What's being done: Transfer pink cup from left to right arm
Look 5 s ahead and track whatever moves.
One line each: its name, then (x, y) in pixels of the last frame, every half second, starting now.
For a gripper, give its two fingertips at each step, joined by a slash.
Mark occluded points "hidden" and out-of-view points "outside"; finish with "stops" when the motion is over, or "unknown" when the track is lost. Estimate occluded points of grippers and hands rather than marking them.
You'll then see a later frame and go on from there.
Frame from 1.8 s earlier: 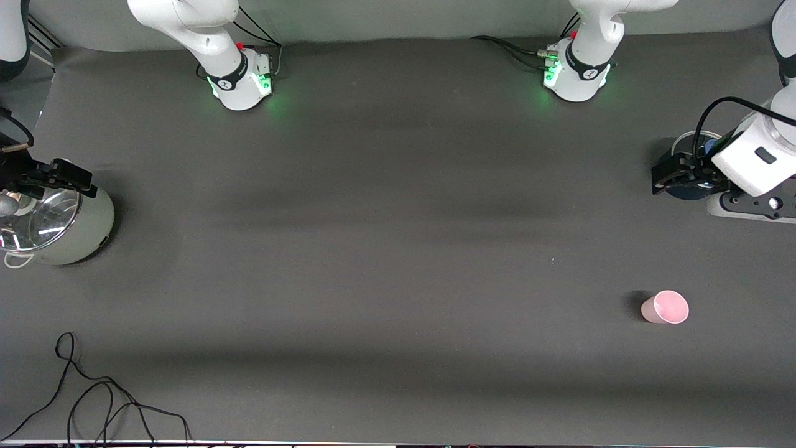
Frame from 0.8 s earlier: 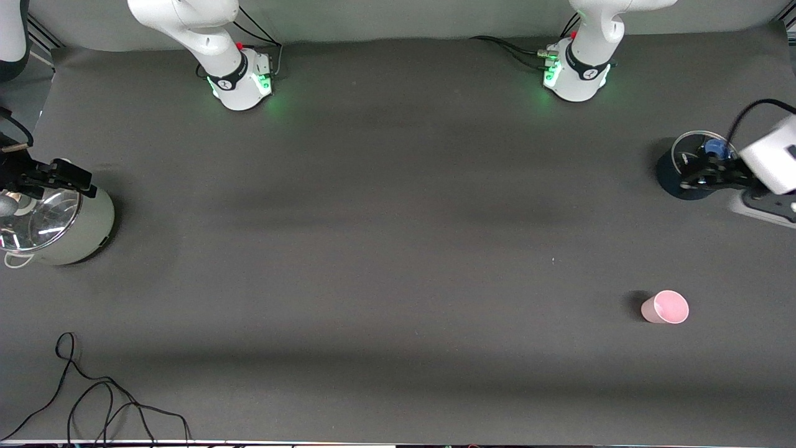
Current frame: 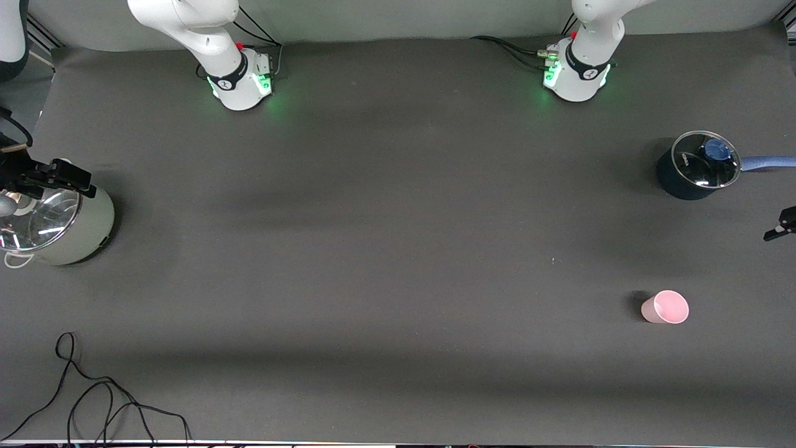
robot's left gripper: (766, 238)/outside (756, 256)/(784, 290) (717, 271)/(740, 304) (692, 276)/(713, 308) (682, 278)/(703, 310) (680, 280)/(701, 311) (673, 283)/(694, 314) (662, 288)/(683, 320) (650, 291)/(670, 323) (648, 292)/(667, 324) (649, 299)/(663, 322)

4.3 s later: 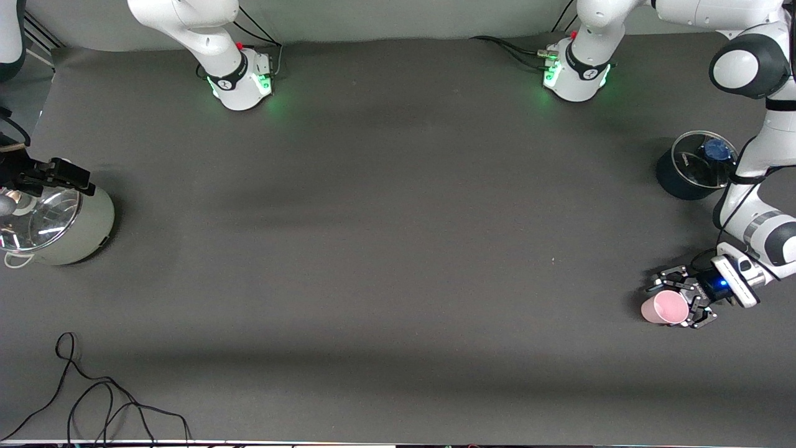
pink cup: (665, 307) (672, 311) (679, 315) (678, 316) (657, 307) (636, 298) (510, 260) (411, 209) (371, 187) stops
robot's left gripper: (648, 292)/(668, 324) (649, 298)/(663, 322) (653, 301)/(667, 323) (681, 311)/(697, 336) (680, 299)/(694, 328) (617, 281)/(634, 310) (482, 246)/(504, 274) (400, 200)/(421, 226) (364, 180)/(383, 207) (366, 185)/(387, 211) (367, 187)/(389, 213)
robot's right gripper: (43, 192)/(91, 191) (42, 192)/(91, 191) (42, 192)/(90, 191) (42, 192)/(90, 191) (42, 192)/(90, 191) (39, 191)/(87, 191) (37, 191)/(86, 191) (37, 191)/(85, 191) (36, 191)/(85, 191) (60, 193)/(104, 191) (142, 185)/(184, 185)

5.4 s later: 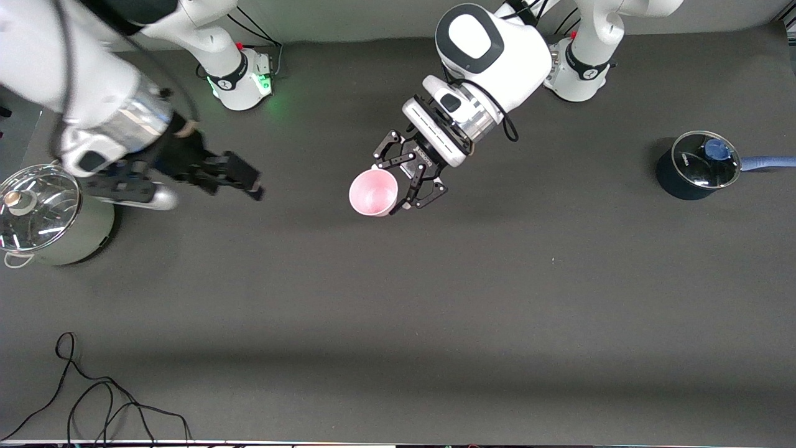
pink cup: (373, 193) (373, 193) (373, 193) (373, 193) (369, 193) (366, 194) (342, 198) (231, 200) (164, 227) (187, 258) (200, 258)
robot's left gripper: (367, 186)/(389, 212) (367, 186)/(389, 213) (367, 187)/(389, 213) (367, 187)/(389, 213) (364, 185)/(386, 211) (361, 182)/(383, 208) (364, 179)/(396, 215) (388, 199)/(426, 231) (505, 279)/(552, 299) (613, 324)/(660, 336) (668, 334)/(711, 346)
robot's right gripper: (219, 191)/(260, 196) (295, 185)/(338, 193) (319, 176)/(363, 184) (325, 187)/(369, 196) (338, 197)/(362, 202) (352, 198)/(356, 199) (334, 204)/(337, 205) (219, 199)/(222, 199) (147, 234)/(150, 234) (181, 264)/(183, 264) (195, 262)/(197, 262)

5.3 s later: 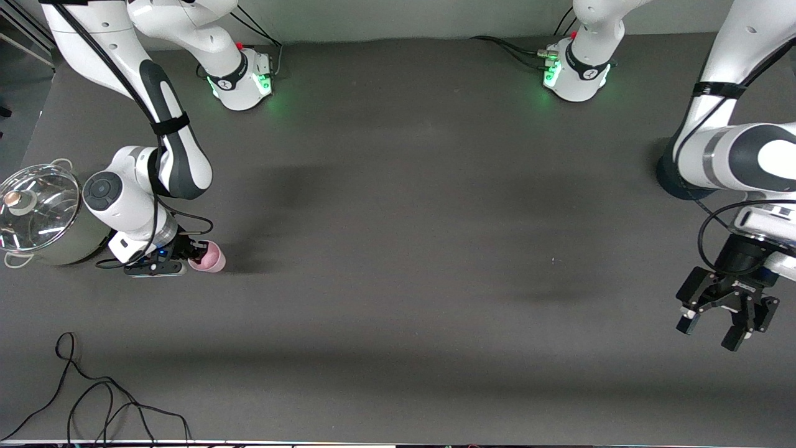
robot's left gripper: (685, 334)/(728, 350) (695, 321)/(732, 342) (685, 282)/(723, 297) (681, 214)/(727, 217) (667, 193)/(715, 192) (662, 197)/(711, 196) (661, 197)/(711, 196) stops
robot's right gripper: (196, 261)/(198, 261) (194, 261)/(204, 260) (178, 263)/(206, 261) (124, 242)/(154, 240) (32, 203)/(76, 200) (12, 196)/(61, 194) (16, 196)/(66, 194) (23, 190)/(74, 186) (44, 170)/(93, 169) (51, 178)/(99, 177) (51, 180)/(99, 180)

